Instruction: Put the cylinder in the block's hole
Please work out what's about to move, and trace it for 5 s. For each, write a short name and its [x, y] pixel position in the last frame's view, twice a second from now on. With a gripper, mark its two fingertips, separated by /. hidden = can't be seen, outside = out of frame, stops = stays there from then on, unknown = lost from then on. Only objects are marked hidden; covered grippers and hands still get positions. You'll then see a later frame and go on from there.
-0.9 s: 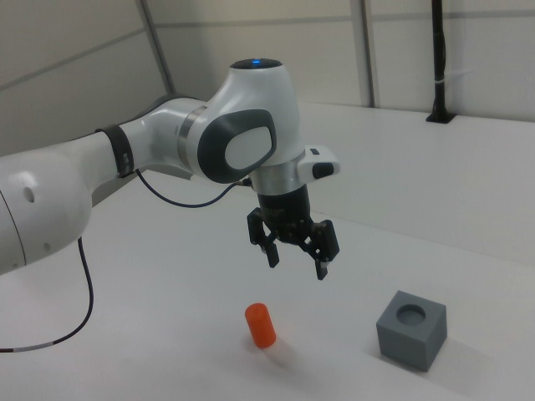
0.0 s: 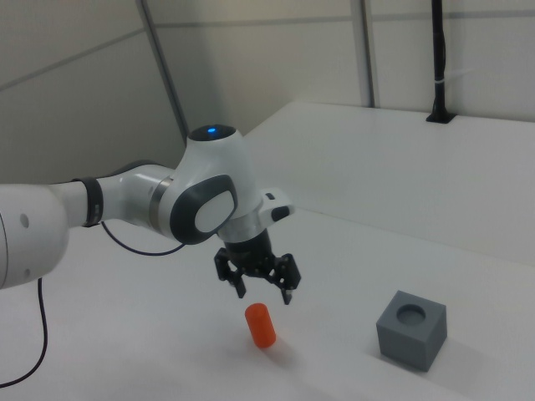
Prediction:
orange cylinder: [260, 325] [261, 322] [262, 318] [262, 316] [261, 315] [263, 314] [265, 313] [311, 282] [363, 289] [401, 299] [407, 301]
gripper: [289, 301]/[247, 295] [279, 318]/[238, 317] [271, 328]/[249, 328] [253, 326]/[251, 327] [266, 316]/[242, 317] [278, 310]/[241, 312] [274, 312]/[253, 313] [318, 281]/[296, 280] [379, 292]/[356, 285] [410, 304]/[386, 296] [419, 301]/[393, 293]

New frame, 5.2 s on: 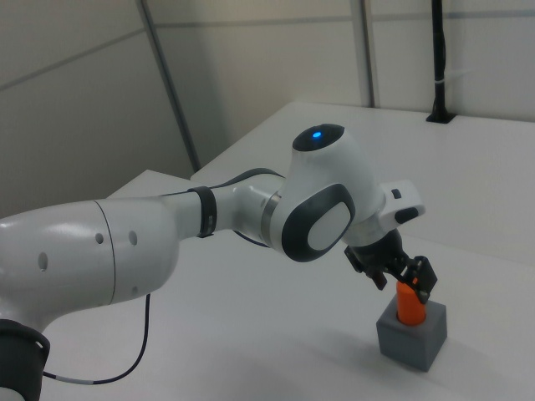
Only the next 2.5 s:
gripper: [425, 300]/[387, 289] [401, 281]/[357, 269] [334, 268]/[292, 260] [321, 271]/[280, 263] [314, 270]/[273, 261] [314, 271]/[273, 261]

